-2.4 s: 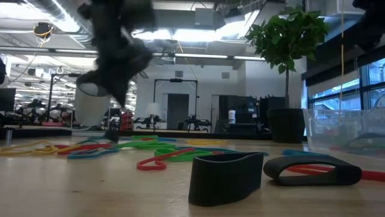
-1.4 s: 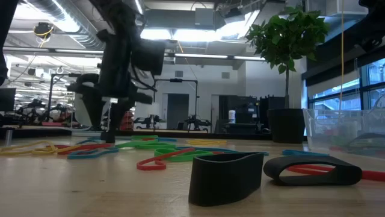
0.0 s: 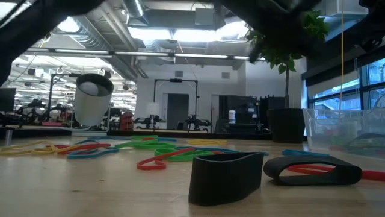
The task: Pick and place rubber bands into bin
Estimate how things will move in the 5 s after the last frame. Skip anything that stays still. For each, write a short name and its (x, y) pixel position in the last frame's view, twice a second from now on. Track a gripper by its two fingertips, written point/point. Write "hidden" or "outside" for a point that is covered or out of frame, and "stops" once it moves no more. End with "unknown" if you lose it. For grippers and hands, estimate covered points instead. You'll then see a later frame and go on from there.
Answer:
wide black rubber band: (314, 51) (340, 88) (362, 125) (365, 133) stops
yellow rubber band: (206, 143) (206, 143) (206, 143) (206, 143) (206, 143) (206, 143) (206, 143) (206, 143) (206, 143) (208, 136) (220, 99)
robot's left gripper: (317, 51)/(317, 51) (342, 99)/(350, 95) (317, 94)/(329, 84) (296, 62)/(296, 62) (262, 88)/(262, 88) (186, 73)/(186, 73) (165, 67)/(165, 67) stops
robot's right gripper: (351, 33)/(351, 33) (352, 35)/(352, 35) (352, 35)/(352, 35) (334, 30)/(334, 31) (294, 30)/(294, 31) (233, 31)/(233, 31) (206, 95)/(208, 96) (208, 133)/(218, 133) (216, 143)/(222, 142) (217, 123)/(218, 123) (224, 64)/(224, 64)

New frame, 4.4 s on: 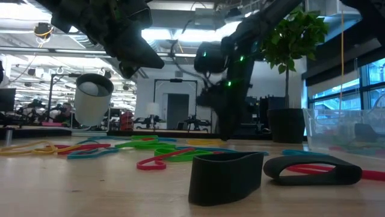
yellow rubber band: (207, 143) (214, 110) (283, 72) (340, 68) (356, 90) (359, 120) (362, 144) stops
robot's left gripper: (162, 67)/(162, 67) (164, 67)/(164, 67) (165, 67)/(165, 67) (166, 68)/(166, 67) (166, 68)/(166, 68) (166, 68)/(166, 68) (163, 74)/(163, 72) (169, 71)/(171, 66) (168, 109)/(175, 108) (167, 146)/(172, 147) (157, 150)/(159, 153)
robot's right gripper: (221, 136)/(222, 136) (219, 75)/(219, 75) (277, 37)/(277, 37) (349, 36)/(349, 36) outside (377, 106)/(384, 109) (368, 91)/(374, 96) (351, 52)/(351, 54) (377, 69)/(377, 70) outside outside

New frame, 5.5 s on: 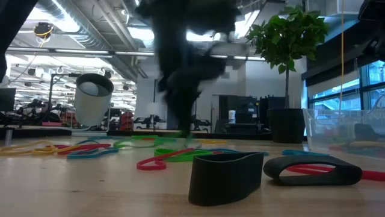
green rubber band: (156, 142) (238, 106) (319, 71) (339, 105) (359, 139) (363, 144) stops
robot's left gripper: (189, 131)/(189, 131) (270, 58)/(270, 58) (320, 63)/(320, 63) (330, 94)/(334, 91) (333, 67)/(349, 58) (362, 42)/(379, 30) (363, 48)/(380, 40) (288, 79)/(288, 79) (224, 85)/(224, 85) (160, 80)/(160, 80) (147, 84)/(147, 84)
robot's right gripper: outside/(384, 53) outside/(384, 53) (382, 49)/(381, 51) (379, 50)/(378, 51) (379, 50)/(378, 51) (377, 49)/(376, 50) (373, 44)/(373, 45) (373, 44)/(372, 46) (352, 43)/(352, 43) (302, 56)/(302, 57) (243, 106)/(244, 106)

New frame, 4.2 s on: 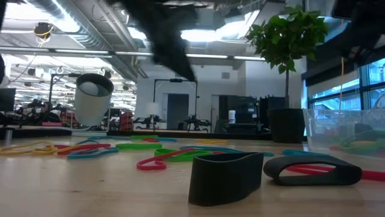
blue rubber band: (226, 151) (226, 151) (226, 151) (226, 151) (235, 137) (303, 88) (358, 68) (371, 103) (376, 123) (372, 135) (372, 135)
robot's left gripper: (192, 80)/(192, 80) (150, 82)/(150, 82) (147, 84)/(147, 84) (143, 89)/(143, 89) (143, 89)/(143, 89) (147, 85)/(147, 85) (148, 85)/(148, 85) (148, 85)/(148, 85) (148, 85)/(148, 85) (158, 75)/(158, 75) (162, 69)/(163, 68)
robot's right gripper: (336, 47)/(336, 47) (280, 76)/(280, 76) (222, 121)/(224, 121) (216, 150)/(219, 149) (237, 142)/(237, 142) (274, 53)/(274, 53) (360, 65)/(360, 65) outside outside (364, 81)/(368, 84) (352, 51)/(352, 53)

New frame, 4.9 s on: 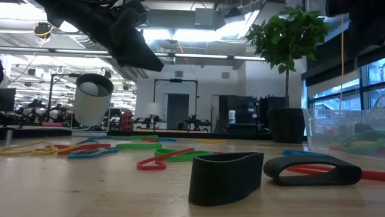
robot's left gripper: (162, 69)/(163, 68) (162, 67)/(162, 67) (145, 78)/(145, 78) (113, 73)/(113, 73) (98, 80)/(98, 80) (100, 80)/(100, 80) (108, 73)/(108, 73) (113, 69)/(112, 69) (113, 69)/(113, 69) (119, 69)/(119, 68) (171, 72)/(171, 72)
robot's right gripper: (352, 55)/(351, 56) (354, 52)/(354, 52) (351, 46)/(351, 47) outside outside outside outside (372, 65)/(372, 65) outside (372, 95)/(384, 96) (346, 74)/(347, 75)

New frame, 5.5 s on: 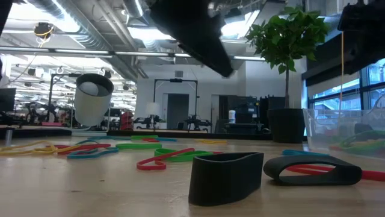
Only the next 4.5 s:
wide black rubber band: (226, 178) (224, 180) (253, 128) (284, 84) (318, 76) (353, 122) (324, 142) stops
robot's left gripper: (227, 79)/(224, 73) (225, 170)/(216, 175) (222, 154)/(222, 154) (279, 69)/(279, 69) (315, 69)/(315, 69) (343, 89)/(346, 89) (320, 59)/(329, 53) (313, 69)/(313, 69) (219, 69)/(219, 68) (132, 72)/(132, 72)
robot's right gripper: (351, 73)/(351, 73) (359, 72)/(359, 72) (360, 71)/(359, 72) (359, 71)/(359, 72) (359, 71)/(359, 71) (359, 71)/(359, 71) (353, 63)/(353, 63) (330, 46)/(330, 46) (277, 57)/(277, 57) (227, 103)/(227, 104)

